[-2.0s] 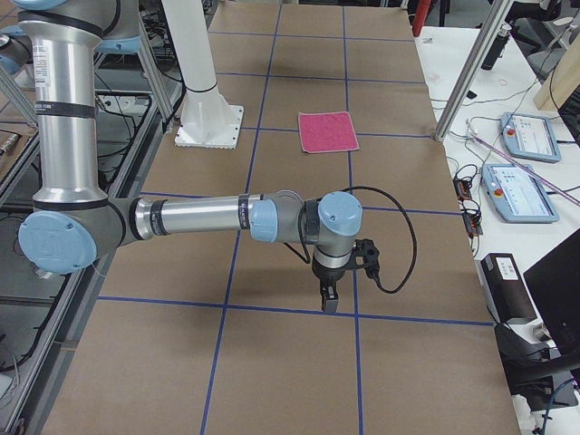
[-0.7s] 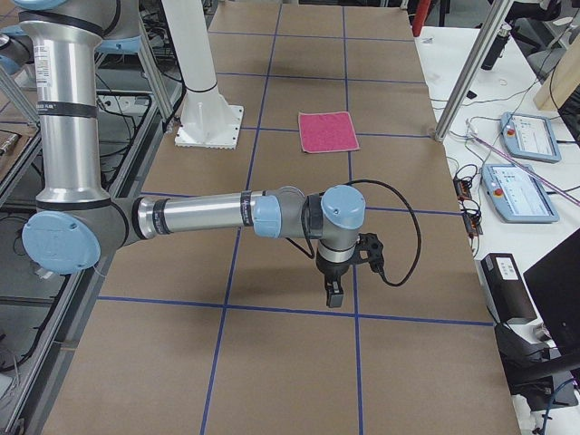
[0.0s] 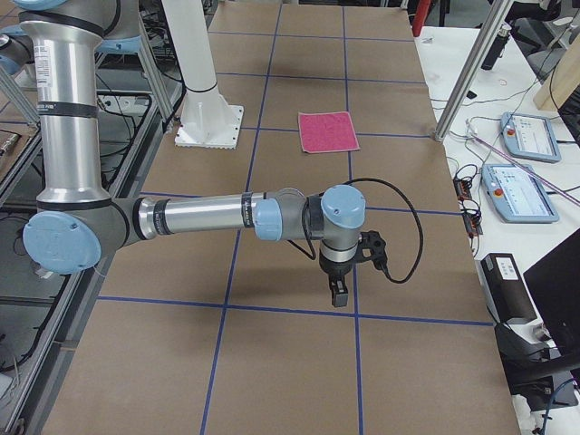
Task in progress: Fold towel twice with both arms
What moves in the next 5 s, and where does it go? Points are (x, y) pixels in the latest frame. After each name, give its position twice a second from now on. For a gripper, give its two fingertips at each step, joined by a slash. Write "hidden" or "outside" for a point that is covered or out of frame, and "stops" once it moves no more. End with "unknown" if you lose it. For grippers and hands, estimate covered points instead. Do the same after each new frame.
robot's left gripper: outside (344, 0)/(340, 4) (343, 24)/(342, 28) (336, 52)/(338, 56) (320, 76)/(325, 80) (310, 91)/(317, 94) (308, 101)/(317, 104) (307, 108)/(313, 110) (303, 110)/(308, 113) (300, 112)/(305, 114) (300, 114)/(302, 115)
robot's right gripper: (335, 269)/(342, 300) (345, 246)/(349, 274) (347, 207)/(348, 234) (344, 173)/(341, 197) (343, 157)/(337, 179) (337, 145)/(328, 165) (332, 136)/(321, 154) (332, 131)/(321, 150) stops

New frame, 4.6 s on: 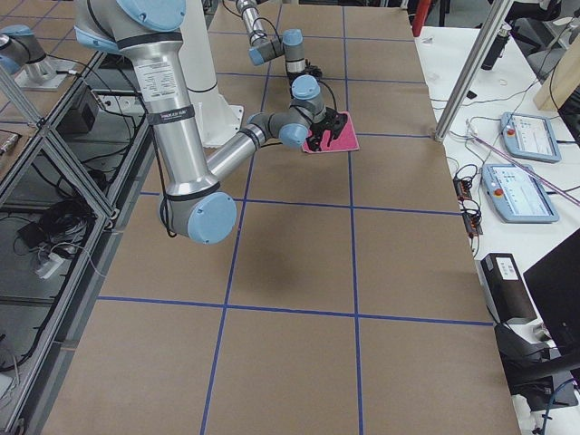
robot's right gripper: (331, 131)/(320, 150) (331, 131)/(320, 150) (331, 131)/(320, 150) (330, 131)/(319, 150) (320, 135)/(310, 153) (310, 138)/(300, 152) (308, 143)/(301, 152) (308, 145)/(302, 153) (309, 147)/(304, 153) stops

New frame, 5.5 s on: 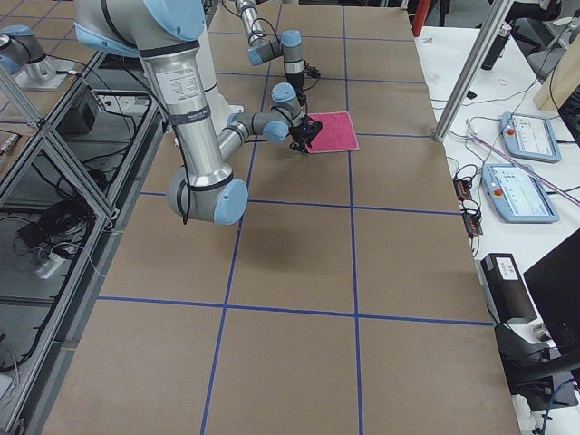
robot's left gripper: (300, 114)/(300, 114) (300, 114)/(300, 114) (300, 114)/(300, 114) (300, 114)/(300, 114) (300, 114)/(300, 114) (301, 112)/(301, 112) (302, 108)/(302, 108) (304, 104)/(304, 104) (310, 101)/(310, 101) (315, 99)/(315, 99) (320, 98)/(320, 98)
robot's right gripper: (311, 148)/(307, 153) (311, 147)/(308, 151) (311, 147)/(308, 151) (310, 148)/(308, 151) (310, 147)/(309, 148) (309, 141)/(309, 141) (305, 137)/(305, 137) (303, 137)/(303, 137) (307, 138)/(307, 138) (313, 137)/(313, 137) (318, 135)/(318, 136)

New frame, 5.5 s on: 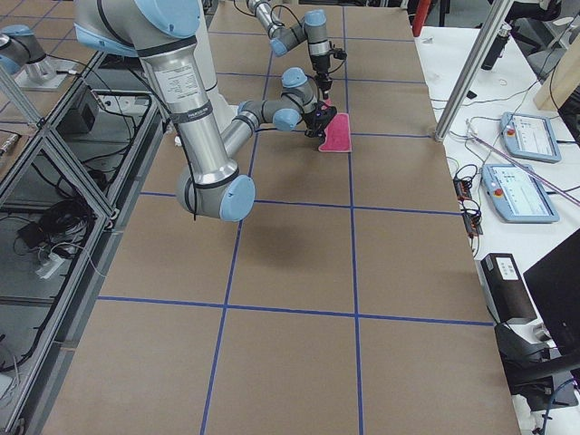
robot's left gripper: (327, 99)/(327, 99) (333, 101)/(334, 101) (337, 103)/(337, 103) (339, 103)/(339, 103) (340, 103)/(340, 103) (342, 106)/(342, 106) (345, 105)/(347, 107) (354, 99)/(359, 102) (356, 97)/(362, 100) (351, 95)/(359, 100) (344, 94)/(350, 98)
robot's right gripper: (325, 137)/(325, 137) (328, 140)/(327, 140) (331, 138)/(331, 138) (333, 140)/(333, 141) (334, 140)/(334, 141) (335, 141)/(335, 141) (338, 142)/(338, 142) (349, 143)/(347, 145) (362, 134)/(351, 147) (368, 134)/(359, 151) (378, 154)/(374, 173)

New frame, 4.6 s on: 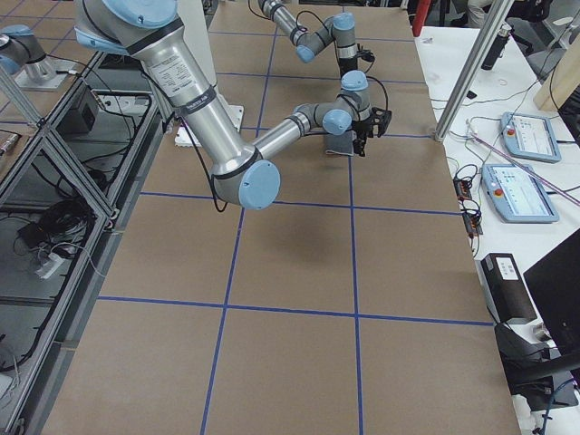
robot's left gripper: (349, 94)/(357, 100) (341, 95)/(347, 98) (333, 101)/(338, 104) (331, 104)/(338, 107) (329, 106)/(337, 109) (326, 111)/(333, 114) stops
robot's right gripper: (371, 138)/(362, 155) (381, 163)/(379, 183) (389, 197)/(394, 219) (381, 227)/(390, 253) (375, 237)/(384, 264) stops

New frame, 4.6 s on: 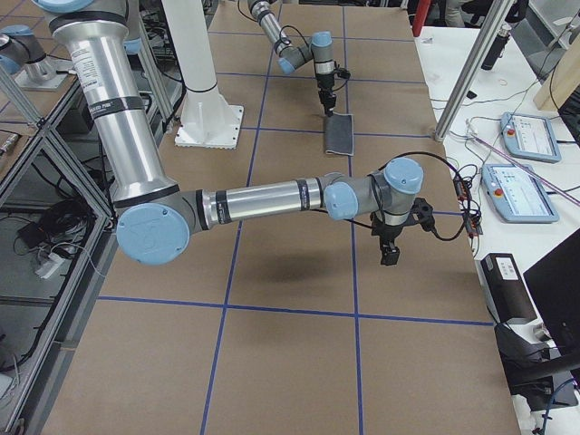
pink and grey towel: (339, 134) (339, 134) (339, 134) (339, 134) (339, 134) (339, 134) (339, 134) (338, 131) (336, 125) (334, 119) (333, 118)
robot's left gripper: (328, 114)/(331, 116) (328, 114)/(331, 115) (329, 114)/(331, 115) (329, 113)/(331, 115) (329, 113)/(331, 114) (330, 113)/(331, 113) (330, 113)/(331, 113) (331, 113)/(331, 113) (331, 107)/(331, 107) (327, 98)/(327, 98) (326, 98)/(326, 98)

